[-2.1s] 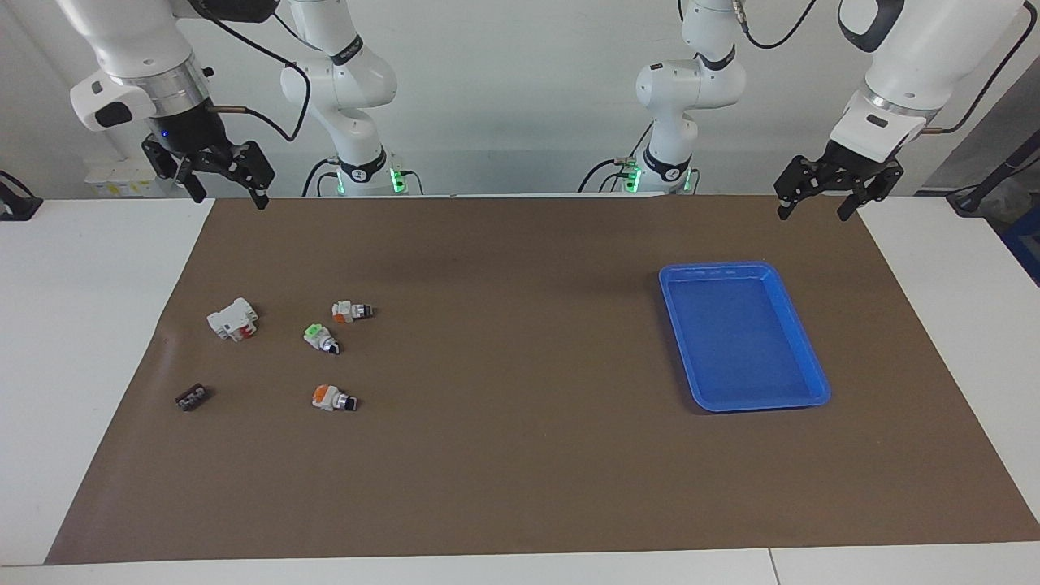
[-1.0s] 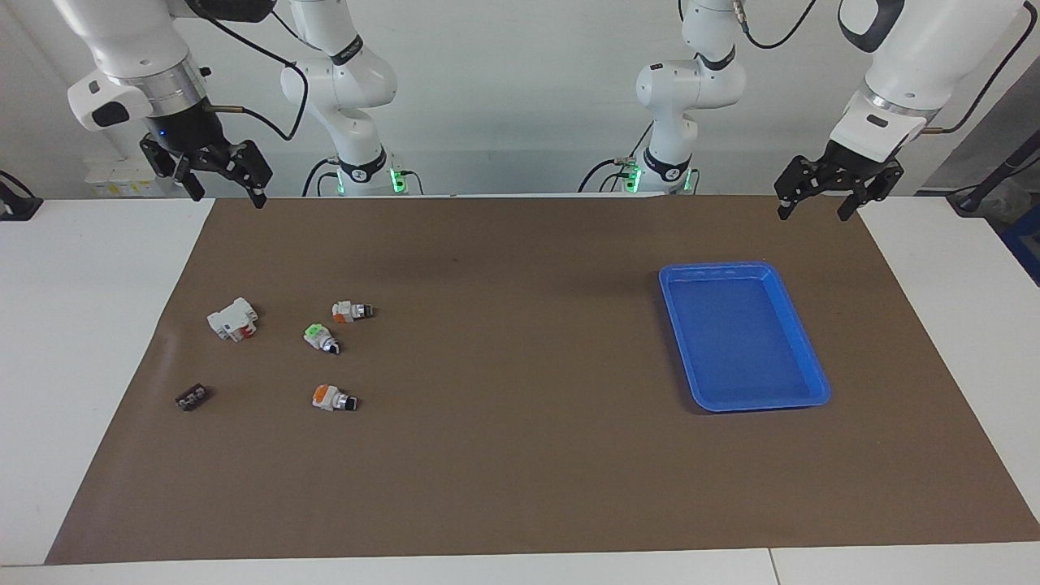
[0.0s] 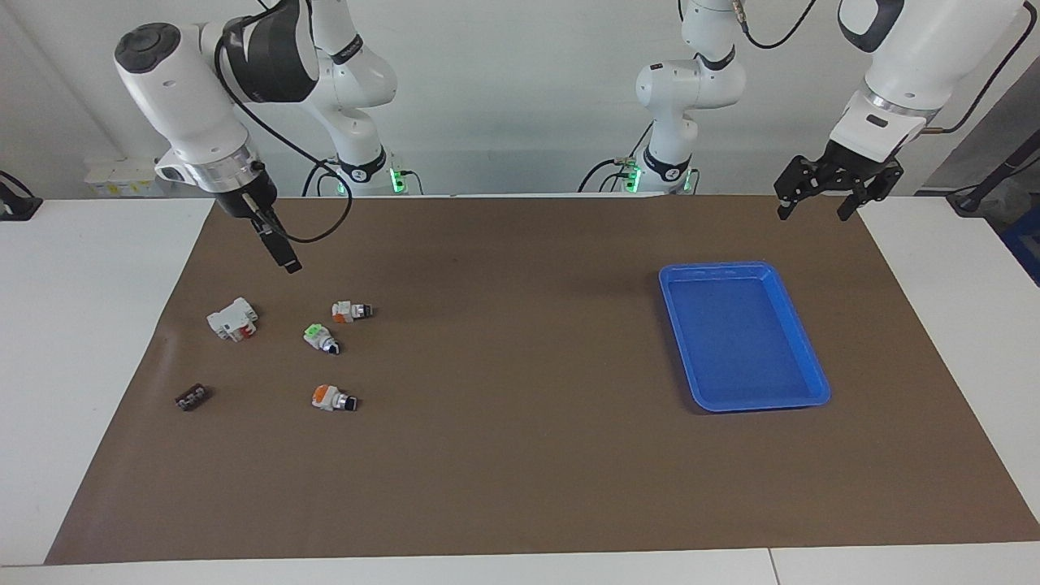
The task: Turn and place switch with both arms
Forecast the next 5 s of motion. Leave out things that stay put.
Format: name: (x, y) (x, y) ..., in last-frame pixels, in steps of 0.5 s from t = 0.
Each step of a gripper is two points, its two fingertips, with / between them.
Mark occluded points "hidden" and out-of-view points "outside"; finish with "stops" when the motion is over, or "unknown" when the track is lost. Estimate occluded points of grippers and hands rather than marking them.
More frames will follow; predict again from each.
white switch with orange base and black knob: (351, 310) (351, 310) (351, 310) (350, 310) (355, 306) (367, 297) (424, 255) (493, 229) (543, 222) (576, 219) (580, 218)
robot's left gripper: (786, 215)/(842, 215) (786, 215)/(842, 215) (786, 215)/(842, 215) (786, 215)/(842, 215) (786, 215)/(842, 215) (786, 215)/(842, 215) (786, 215)/(842, 215) (779, 216)/(835, 216) (689, 208)/(739, 214) (629, 183)/(669, 195) (612, 187)/(645, 193)
robot's right gripper: (279, 236)/(296, 269) (339, 288)/(344, 325) (353, 286)/(354, 322) (338, 293)/(337, 327) (346, 300)/(345, 324) (365, 297)/(366, 309) (420, 257)/(422, 271) (497, 229)/(498, 245) (538, 221)/(539, 237) (569, 220)/(570, 235) (576, 218)/(578, 233)

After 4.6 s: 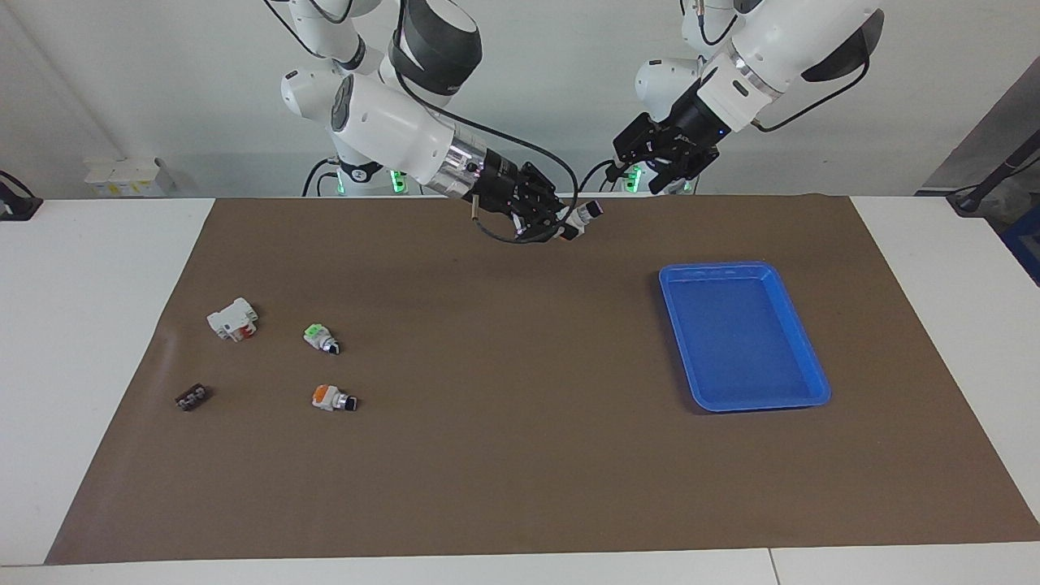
white switch with orange base and black knob: (580, 218) (580, 218) (580, 218) (580, 218) (580, 218) (581, 217) (584, 216) (587, 216) (588, 215) (588, 215) (612, 227)
robot's left gripper: (613, 178)/(653, 190) (611, 195)/(639, 198) (592, 205)/(615, 205) (592, 209)/(609, 208) (598, 210)/(601, 210) (598, 209)/(602, 210) (601, 206)/(606, 210) (603, 204)/(608, 209) (606, 200)/(609, 205) (606, 200)/(610, 205) (632, 209)/(635, 214)

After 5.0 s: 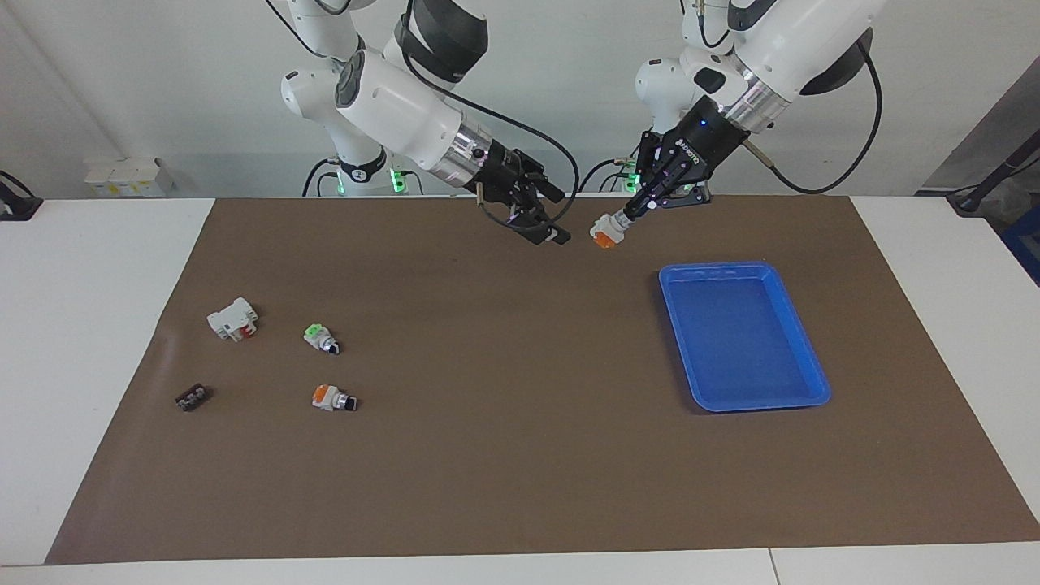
white switch with orange base and black knob: (613, 228) (669, 251) (725, 275) (726, 290) (717, 299) stops
robot's left gripper: (632, 209)/(636, 214) (665, 230)/(668, 234) (740, 258)/(744, 261) (739, 286)/(743, 289) (725, 285)/(731, 290) (725, 266)/(761, 290) (725, 258)/(775, 269) (754, 228)/(812, 238) (772, 215)/(835, 223) (790, 213)/(851, 218) (783, 201)/(843, 206)
robot's right gripper: (562, 201)/(567, 238) (499, 220)/(520, 243) (381, 240)/(425, 251) (248, 232)/(301, 240) (209, 214)/(266, 219) (218, 208)/(275, 214) stops

